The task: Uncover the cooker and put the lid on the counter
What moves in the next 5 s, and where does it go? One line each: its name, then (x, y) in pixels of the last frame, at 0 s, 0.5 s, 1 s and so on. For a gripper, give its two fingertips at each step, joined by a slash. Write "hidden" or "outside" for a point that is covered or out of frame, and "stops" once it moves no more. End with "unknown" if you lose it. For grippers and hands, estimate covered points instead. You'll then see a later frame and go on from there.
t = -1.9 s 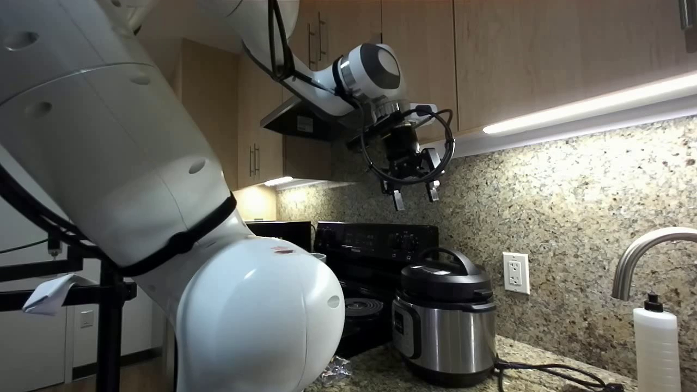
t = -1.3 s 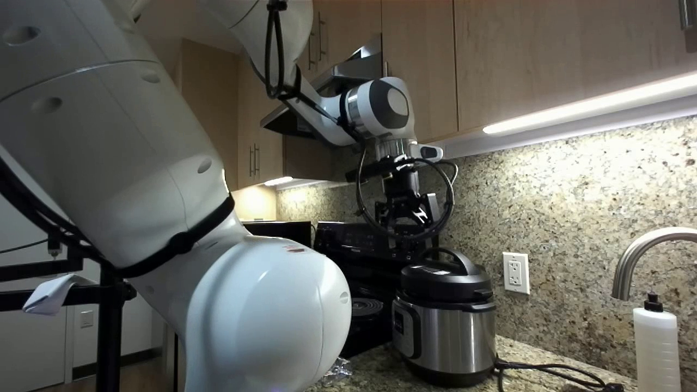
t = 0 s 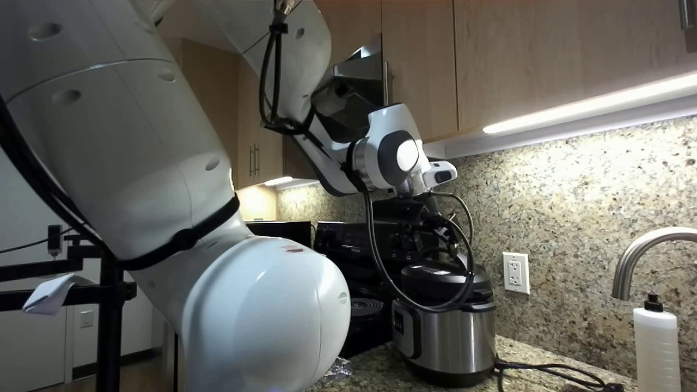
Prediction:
gripper: (453, 256)/(421, 250) (461, 262)/(428, 255) (464, 253)/(430, 256) (465, 240)/(434, 256) (459, 246)/(433, 267) (461, 237)/(439, 261) (462, 234)/(444, 259) (461, 234)/(446, 261) (459, 230)/(447, 259) (458, 242)/(452, 258) (455, 254)/(453, 259)

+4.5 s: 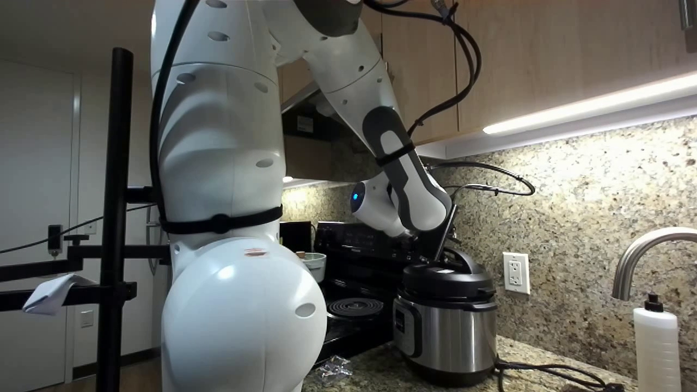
black pressure cooker lid: (448, 279) (448, 278) (448, 278) (448, 277) (450, 273) (452, 265) (453, 259) (451, 256) (449, 252) (464, 251) (501, 250)
gripper: (458, 243)/(452, 259) (455, 254)/(453, 259) (454, 256)/(453, 258) (453, 254)/(452, 255) (456, 250)/(455, 252) (461, 244)/(460, 246) (463, 233)/(462, 234) (458, 235)/(458, 236) (450, 231)/(449, 232) (470, 229)/(469, 230) (509, 227)/(508, 229)

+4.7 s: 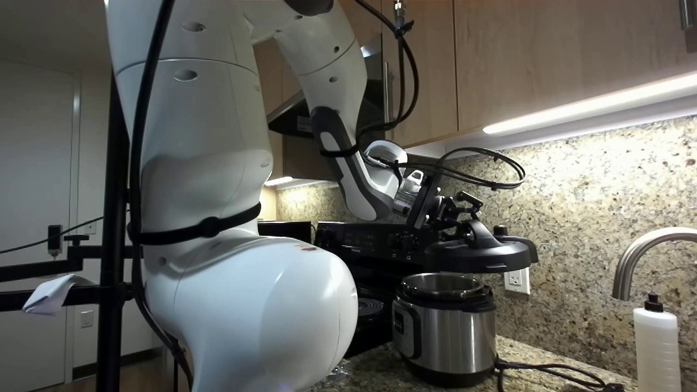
black pressure cooker lid: (479, 252) (520, 249) (555, 242) (608, 250) (660, 259) (673, 287) (686, 315) (696, 338) hidden hidden hidden
gripper: (487, 229)/(487, 230) (526, 223)/(526, 225) (561, 211)/(560, 213) (612, 207)/(611, 210) outside/(696, 218) outside outside outside outside outside outside

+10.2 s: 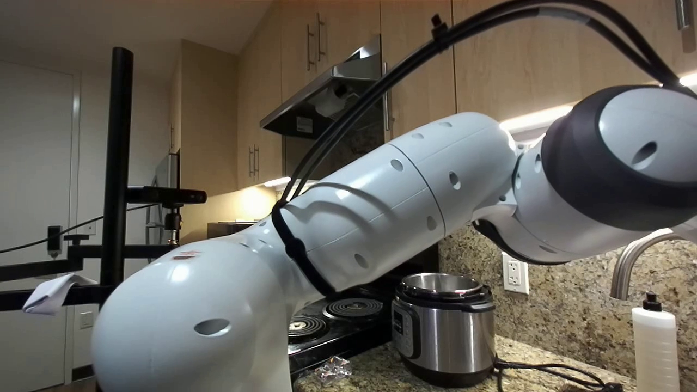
gripper: outside outside outside outside outside outside outside outside/(682, 303) outside/(657, 279) outside/(667, 241) outside/(667, 232)

